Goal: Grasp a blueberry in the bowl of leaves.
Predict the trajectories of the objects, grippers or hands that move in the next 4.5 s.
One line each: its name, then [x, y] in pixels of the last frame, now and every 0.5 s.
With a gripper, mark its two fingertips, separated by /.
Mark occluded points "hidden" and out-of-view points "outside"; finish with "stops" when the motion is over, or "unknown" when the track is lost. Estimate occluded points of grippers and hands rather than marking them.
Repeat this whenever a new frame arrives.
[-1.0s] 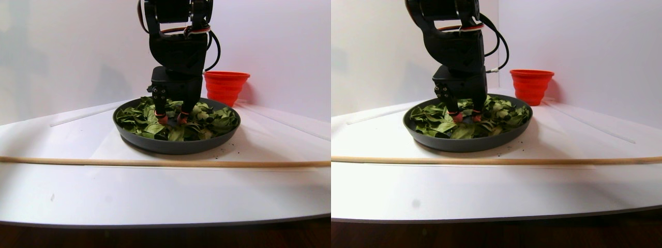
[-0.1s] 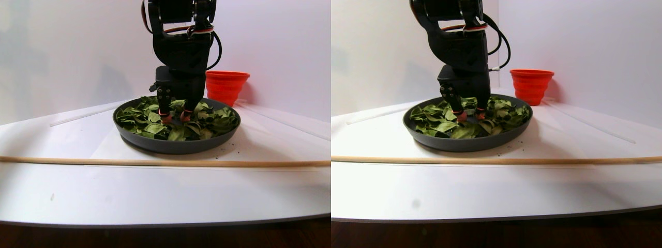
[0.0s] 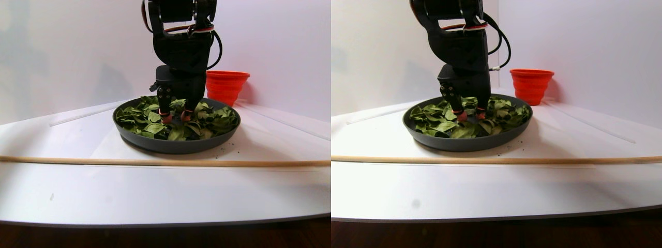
left gripper: [169, 123]/[185, 121] [169, 118]/[186, 117] [173, 111]/[191, 109] [178, 108]/[197, 107] [180, 113]/[199, 112] [182, 116]/[201, 116] stops
right gripper: [462, 121]/[481, 119] [462, 117]/[481, 116] [468, 109]/[486, 106] [474, 106]/[492, 105] [477, 111]/[495, 110] [480, 114]/[498, 114] stops

